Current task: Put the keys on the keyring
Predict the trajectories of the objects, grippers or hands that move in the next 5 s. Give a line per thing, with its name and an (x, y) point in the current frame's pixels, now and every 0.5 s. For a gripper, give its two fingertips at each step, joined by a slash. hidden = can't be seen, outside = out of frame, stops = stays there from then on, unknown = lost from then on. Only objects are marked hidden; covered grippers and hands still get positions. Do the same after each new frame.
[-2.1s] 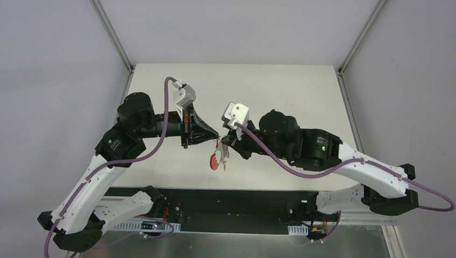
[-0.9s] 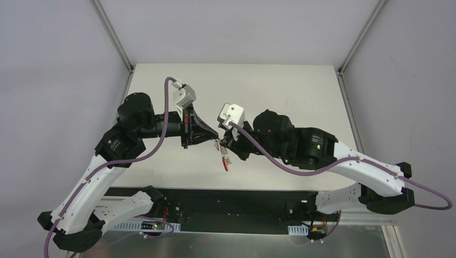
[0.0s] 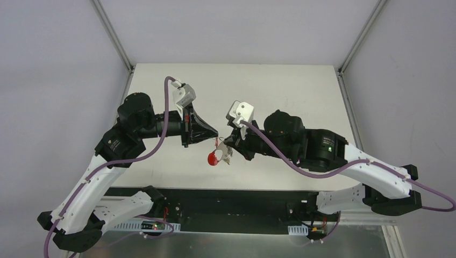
metal keyring holder with red grip: (220, 153) (219, 154) (217, 153) (219, 153) (220, 155) (217, 155) (218, 156) (218, 158) (216, 158) (217, 156) (229, 162)
key with yellow tag: (227, 160) (232, 166) (223, 164) (225, 163) (225, 165) (223, 165) (223, 167) (226, 168) (225, 170) (221, 164) (238, 171)
robot's right gripper: (225, 141)/(225, 141) (221, 141)/(221, 141) (219, 138)/(219, 138) (218, 139)/(218, 139) (217, 140)/(217, 140) (216, 142)/(216, 142) (217, 142)/(217, 142) (218, 144)/(218, 144) (221, 144)/(221, 143) (225, 144)/(225, 144) (232, 149)/(232, 149)

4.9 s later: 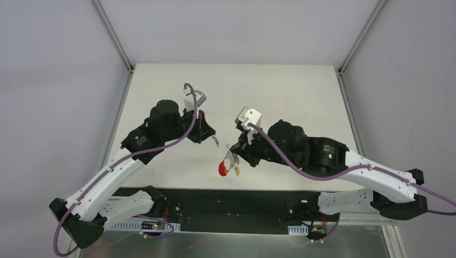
metal keyring holder with red grip: (229, 162) (235, 163) (232, 160) (234, 167) (223, 174) (217, 172) (217, 171) (215, 172) stops
key with red tag: (215, 140) (212, 148) (210, 150) stops
key with yellow tag: (237, 170) (240, 174) (227, 166) (241, 178) (230, 186) (216, 177) (219, 180) (217, 178) (217, 173) (216, 173) (217, 189)
robot's left gripper: (216, 131)/(216, 131) (214, 142)/(214, 142) (211, 142)/(217, 144) (213, 130)/(218, 137) (217, 146)/(216, 156) (215, 149)/(213, 160) (216, 151)/(214, 158) (216, 153)/(215, 156) (216, 155)/(216, 155) (217, 152)/(217, 152) (213, 152)/(213, 152)
robot's right gripper: (231, 148)/(231, 148) (236, 149)/(236, 149) (237, 151)/(237, 151) (237, 153)/(237, 153) (228, 159)/(228, 159) (222, 159)/(222, 159) (217, 156)/(217, 156) (216, 156)/(216, 156) (217, 156)/(217, 156) (219, 155)/(219, 154) (228, 150)/(233, 139)

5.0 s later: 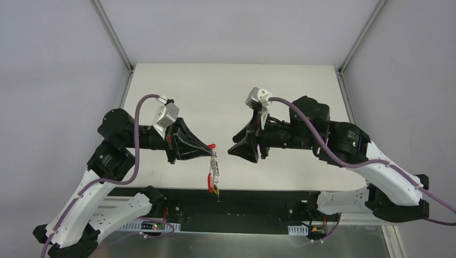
metal keyring holder with red grip: (213, 171) (210, 166) (205, 163) (202, 162) (201, 162) (200, 162) (199, 162) (198, 162) (198, 163) (197, 164) (193, 167)
key with red tag: (208, 147) (208, 147) (208, 147) hidden hidden hidden hidden hidden hidden hidden (229, 147)
key with yellow tag: (217, 191) (212, 175) (204, 170) (203, 171) (205, 170) (205, 170) (203, 171) (200, 172) (201, 176) (200, 180) (201, 182)
robot's left gripper: (212, 152)/(212, 152) (209, 150)/(209, 151) (202, 148)/(202, 148) (198, 147)/(199, 147) (195, 147)/(195, 147) (193, 148)/(193, 148) (193, 148)/(193, 148) (193, 147)/(193, 148) (193, 147)/(193, 147) (191, 148)/(191, 148) (187, 150)/(187, 150)
robot's right gripper: (228, 150)/(232, 139) (228, 133)/(235, 126) (217, 140)/(224, 137) (204, 151)/(211, 146) (198, 150)/(203, 145) (201, 151)/(205, 145) (202, 150)/(205, 146) (203, 151)/(206, 148) (205, 148)/(205, 148) (216, 150)/(217, 150) (227, 144)/(227, 144)

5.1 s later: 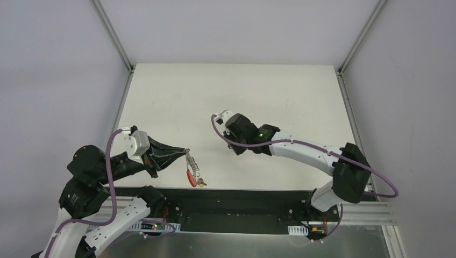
metal keyring holder with red grip: (192, 168) (193, 164) (194, 161) (197, 162) (199, 165) (203, 174) (205, 177) stops
key with red tag: (229, 147) (246, 140) (240, 147) (247, 146) (240, 151) (230, 159) (220, 161) (209, 155) (205, 152) (207, 155) (207, 156)
key with yellow tag: (202, 183) (193, 170) (189, 165) (200, 168) (198, 170) (206, 180) (212, 181) (212, 179) (208, 181) (208, 184) (209, 185)
robot's left gripper: (186, 150)/(187, 150) (187, 149)/(188, 150) (191, 147)/(191, 148) (192, 146)/(192, 147) (197, 149)/(197, 150) (200, 158)/(200, 158) (204, 162)/(204, 163) stops
robot's right gripper: (234, 147)/(234, 147) (248, 141)/(248, 141) (238, 141)/(238, 141) (249, 138)/(249, 138) (243, 144)/(243, 144) (235, 157)/(235, 157) (222, 158)/(222, 158) (209, 154)/(209, 154) (207, 153)/(207, 153) (207, 157)/(207, 157) (208, 159)/(208, 159)

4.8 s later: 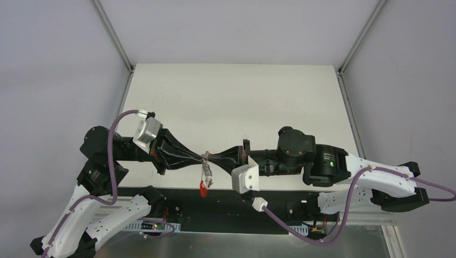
metal keyring holder with red grip: (206, 178) (204, 179) (204, 180) (204, 180) (202, 173) (201, 170) (203, 171) (201, 172) (196, 171) (196, 174) (191, 174)
key with red tag: (207, 155) (207, 156) (207, 156) (206, 157) (205, 160) (204, 158) (204, 159) (202, 160) (200, 160) (197, 162) (192, 159)
key with yellow tag: (209, 184) (207, 186) (209, 190) (210, 191) (205, 174) (202, 173) (203, 183) (203, 181) (202, 175) (203, 182) (198, 175)
robot's left gripper: (204, 159)/(203, 159) (204, 159)/(204, 159) (204, 159)/(204, 160) (203, 159)/(203, 159) (202, 154)/(202, 155) (202, 152)/(202, 153) (202, 150)/(202, 151) (201, 150)/(201, 151) (195, 151)/(195, 151) (191, 152)/(191, 152) (188, 153)/(188, 154)
robot's right gripper: (208, 158)/(208, 158) (208, 160)/(208, 160) (206, 160)/(206, 160) (205, 161)/(205, 161) (205, 162)/(205, 162) (204, 164)/(204, 161) (207, 161)/(207, 150) (216, 142)/(220, 132) (215, 157)/(217, 148) (206, 165)/(207, 156) (192, 166)/(193, 158)

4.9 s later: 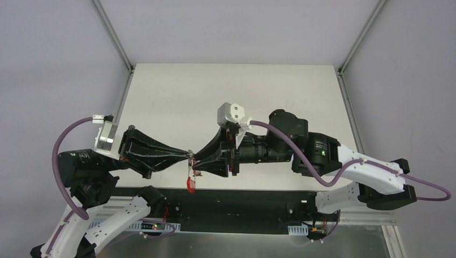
metal keyring holder with red grip: (191, 173) (192, 177) (191, 177) (192, 175) (205, 177) (214, 189) (220, 183) (209, 189) (207, 185) (208, 188) (204, 182)
key with red tag: (192, 159) (191, 160) (190, 160) (191, 163) (210, 167) (221, 179) (223, 179) (216, 179) (213, 179) (213, 179) (207, 171)
key with yellow tag: (198, 174) (199, 182) (198, 184) (199, 179) (210, 180) (214, 193) (222, 190) (209, 198) (209, 189) (214, 194) (211, 192)
robot's left gripper: (188, 153)/(188, 154) (188, 154)/(188, 154) (187, 153)/(187, 154) (185, 154)/(185, 154) (185, 157)/(184, 163) (209, 155)/(208, 159) (210, 169)/(208, 171) (210, 172)/(208, 174) (207, 174)/(207, 174) (206, 170)/(206, 170) (198, 162)/(198, 162)
robot's right gripper: (192, 166)/(193, 158) (191, 164)/(191, 158) (189, 163)/(190, 160) (188, 158)/(188, 158) (207, 159)/(207, 159) (221, 179)/(221, 179) (220, 173)/(220, 173) (214, 174)/(214, 174) (211, 172)/(211, 172) (209, 170)/(209, 169) (219, 169)/(220, 159)

